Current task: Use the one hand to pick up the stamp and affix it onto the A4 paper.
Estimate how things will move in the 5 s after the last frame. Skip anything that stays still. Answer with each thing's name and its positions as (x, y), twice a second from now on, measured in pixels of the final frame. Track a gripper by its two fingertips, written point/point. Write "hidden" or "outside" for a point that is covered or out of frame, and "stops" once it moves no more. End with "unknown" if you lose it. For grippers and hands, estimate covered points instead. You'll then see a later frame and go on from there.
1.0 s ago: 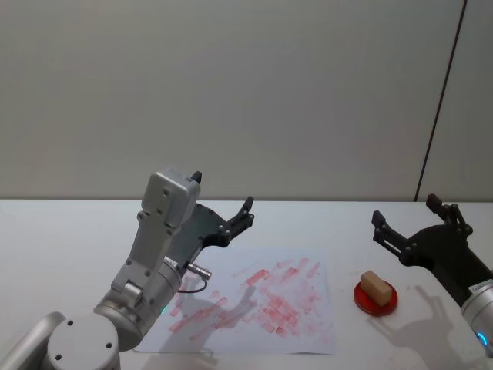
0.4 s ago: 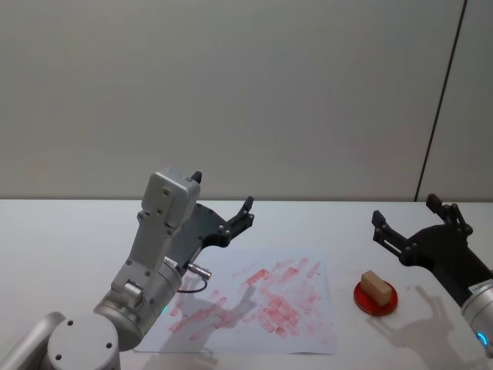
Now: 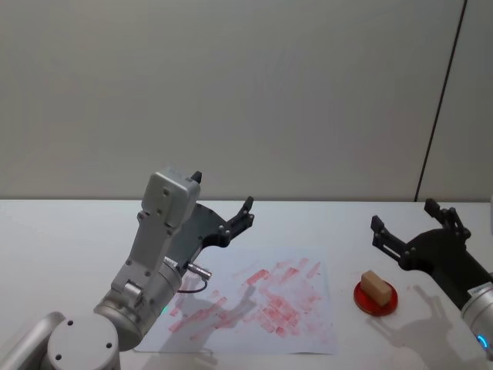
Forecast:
wooden block stamp: (376, 288) (376, 288) (376, 288) (376, 288) (374, 288) (359, 292) (337, 297) (315, 302) (306, 312) (307, 312) (320, 294)
right gripper: (375, 217)/(429, 200) (370, 250)/(419, 230) (362, 275)/(405, 254) (357, 283)/(391, 266) (358, 286)/(379, 274) (346, 289)/(361, 279) (324, 294)/(338, 284) (302, 299)/(316, 289) (293, 309)/(306, 298) (294, 309)/(307, 298) (307, 291)/(320, 281)

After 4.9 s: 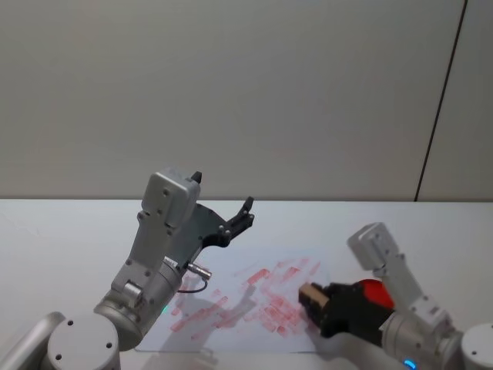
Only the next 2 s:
wooden block stamp: (313, 299) (344, 276) (364, 275) (371, 278) (371, 278)
right gripper: (301, 296)/(314, 285) (331, 273)/(345, 262) (352, 272)/(366, 262) (354, 276)/(373, 264) (346, 269)/(380, 247)

